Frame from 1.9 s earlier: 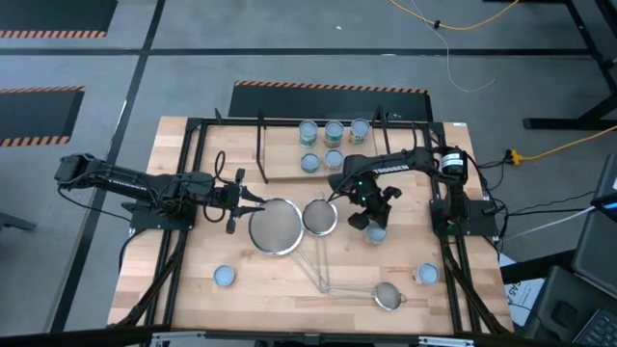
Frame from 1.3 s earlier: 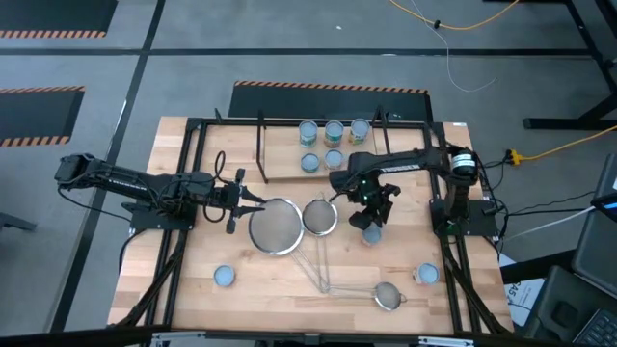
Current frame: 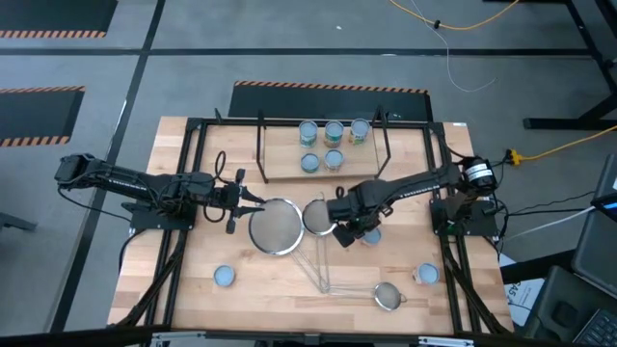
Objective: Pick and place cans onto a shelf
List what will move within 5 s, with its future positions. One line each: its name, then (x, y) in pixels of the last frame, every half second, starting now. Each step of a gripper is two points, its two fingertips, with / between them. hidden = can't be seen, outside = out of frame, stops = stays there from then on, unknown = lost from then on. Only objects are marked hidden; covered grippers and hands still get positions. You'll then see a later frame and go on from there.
robot's right gripper: (359, 234)/(364, 231) (360, 235)/(365, 231) (362, 238)/(365, 235) (367, 235)/(367, 234) (372, 219)/(371, 217) (374, 220)/(370, 216) (374, 221)/(371, 215) (382, 218)/(378, 213) (376, 219)/(372, 214) (374, 222)/(371, 217) (372, 223)/(372, 222)

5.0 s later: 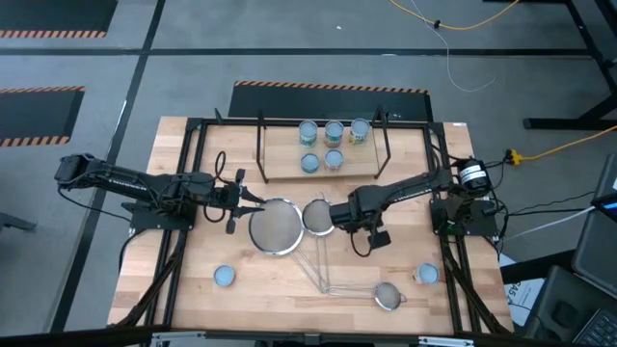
robot's right gripper: (372, 223)/(372, 222) (360, 230)/(360, 230) (352, 214)/(352, 214) (351, 205)/(352, 203) (350, 202)/(352, 201) (353, 205)/(354, 203) (355, 206)/(356, 204) (362, 209)/(364, 202) (369, 210)/(366, 202) stops

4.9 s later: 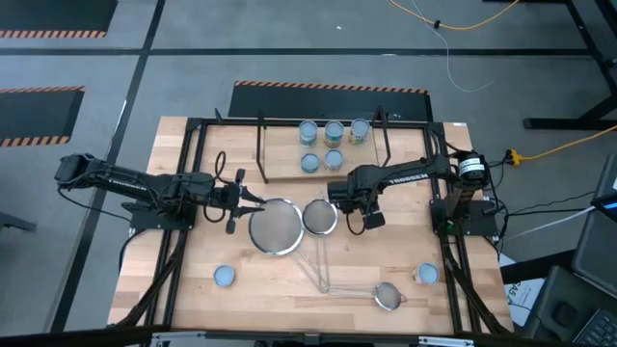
robot's right gripper: (368, 208)/(366, 202) (367, 206)/(367, 206) (363, 191)/(363, 190) (359, 166)/(359, 165) (362, 164)/(362, 164) (362, 167)/(362, 162) (362, 168)/(362, 161) (360, 180)/(360, 173) (376, 220)/(379, 213) (401, 268)/(407, 263) (413, 278)/(421, 275)

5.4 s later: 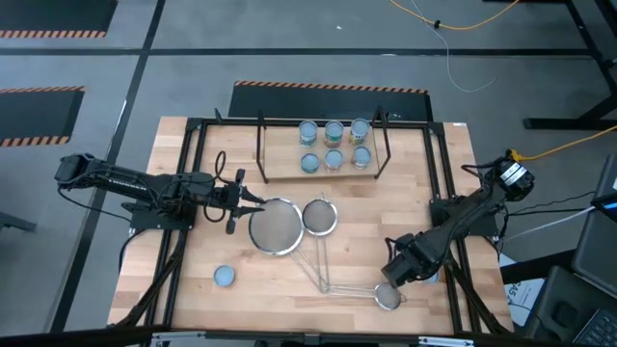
can with red and white label: (426, 274) (426, 273) hidden hidden hidden hidden (364, 216) (364, 216) (364, 215) hidden hidden
robot's right gripper: (415, 276)/(422, 274) (417, 275)/(422, 273) (419, 274)/(419, 274) (387, 257)/(388, 256) (367, 237)/(367, 236) (371, 227)/(371, 226) (373, 230)/(371, 226) (372, 230)/(371, 225) (374, 228)/(373, 223) (383, 230)/(383, 225) (380, 227)/(383, 217)

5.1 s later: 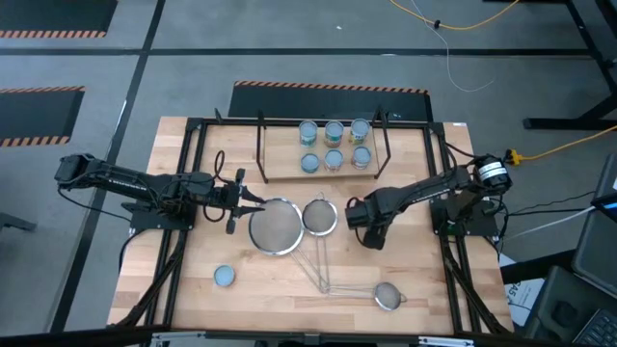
robot's right gripper: (378, 227)/(381, 217) (372, 220)/(376, 211) (370, 217)/(371, 215) (371, 223)/(371, 223) (370, 221)/(370, 221) (364, 224)/(369, 218) (351, 219)/(358, 212) (348, 215)/(355, 208) (348, 216)/(355, 209) (348, 210)/(353, 206) (350, 206)/(350, 205)

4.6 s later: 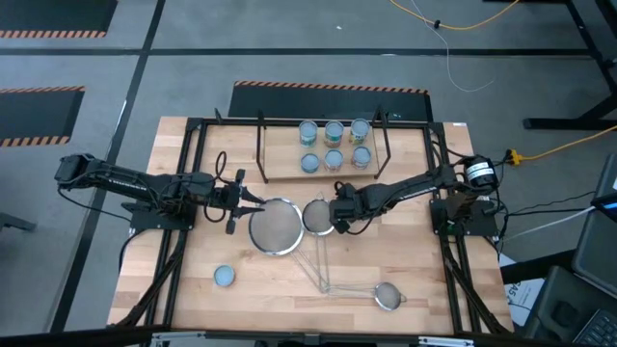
robot's left gripper: (266, 204)/(265, 209) (266, 204)/(265, 209) (266, 204)/(265, 210) (266, 204)/(265, 210) (266, 204)/(265, 210) (266, 204)/(265, 210) (266, 204)/(265, 210) (266, 204)/(265, 210) (267, 203)/(266, 209) (275, 190)/(274, 196) (326, 185)/(326, 191)
robot's right gripper: (349, 209)/(353, 206) (350, 206)/(350, 205) (368, 213)/(368, 212) (377, 232)/(377, 231) (387, 230)/(388, 230) (385, 227)/(387, 226) (372, 224)/(374, 224) (370, 224)/(376, 223) (383, 221)/(387, 218) (394, 197)/(397, 193) (383, 203)/(386, 199)

